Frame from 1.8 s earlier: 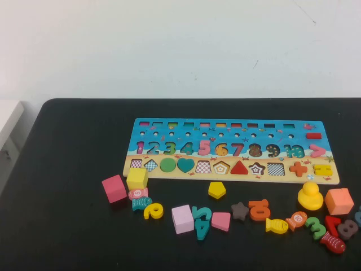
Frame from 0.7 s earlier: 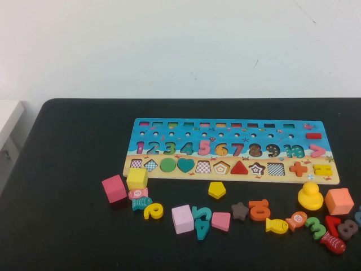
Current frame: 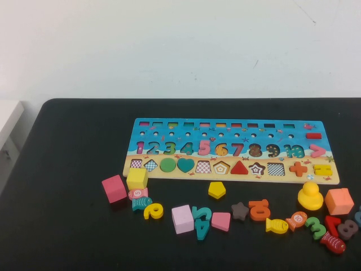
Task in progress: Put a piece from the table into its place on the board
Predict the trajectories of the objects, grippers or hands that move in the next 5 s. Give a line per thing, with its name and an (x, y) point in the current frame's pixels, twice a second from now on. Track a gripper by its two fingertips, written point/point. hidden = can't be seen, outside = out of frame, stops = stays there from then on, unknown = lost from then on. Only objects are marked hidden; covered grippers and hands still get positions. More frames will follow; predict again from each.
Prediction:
robot's right gripper: outside outside outside outside outside outside (353, 210)/(355, 210) (249, 176)/(263, 169) (207, 177)/(225, 169) (220, 186)/(228, 174) (223, 165)/(223, 164)

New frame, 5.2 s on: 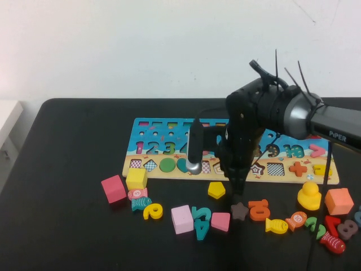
yellow pentagon piece: (217, 190) (216, 189) (215, 189) (215, 189) (206, 189) (193, 191) (191, 190) (191, 190) (190, 190) (187, 183) (188, 167)
robot's right gripper: (229, 174)/(229, 173) (231, 185)/(231, 184) (207, 202)/(207, 201) (214, 173)/(214, 172) (223, 187)/(224, 186) (196, 192)/(197, 191) (189, 184)/(194, 173) (187, 194)/(195, 177) (186, 198)/(194, 183) (187, 199)/(193, 186) (176, 174)/(183, 162)

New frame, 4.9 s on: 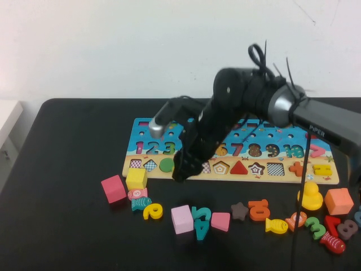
yellow pentagon piece: (180, 170) (217, 157) (232, 152) (221, 156) (220, 152) (224, 155) (222, 162) (220, 166) (220, 166) stops
robot's right gripper: (177, 178)/(184, 166) (202, 179)/(208, 165) (225, 149)/(240, 141) (213, 159)/(229, 154) (210, 152)/(227, 149) (214, 153)/(232, 151) (212, 169)/(229, 169) (211, 167)/(228, 167) (213, 168)/(230, 167) (214, 168)/(230, 167) (212, 164)/(229, 162)

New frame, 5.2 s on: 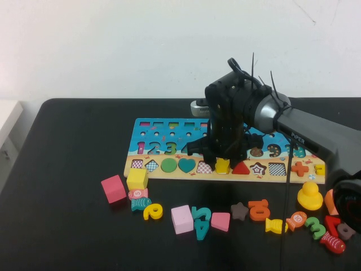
robot's right gripper: (214, 166)/(231, 164) (217, 164)/(234, 162) (217, 164)/(234, 162) (215, 169)/(232, 167) (213, 170)/(234, 168) (216, 166)/(237, 163) (219, 131)/(224, 128) (231, 0)/outside outside outside outside

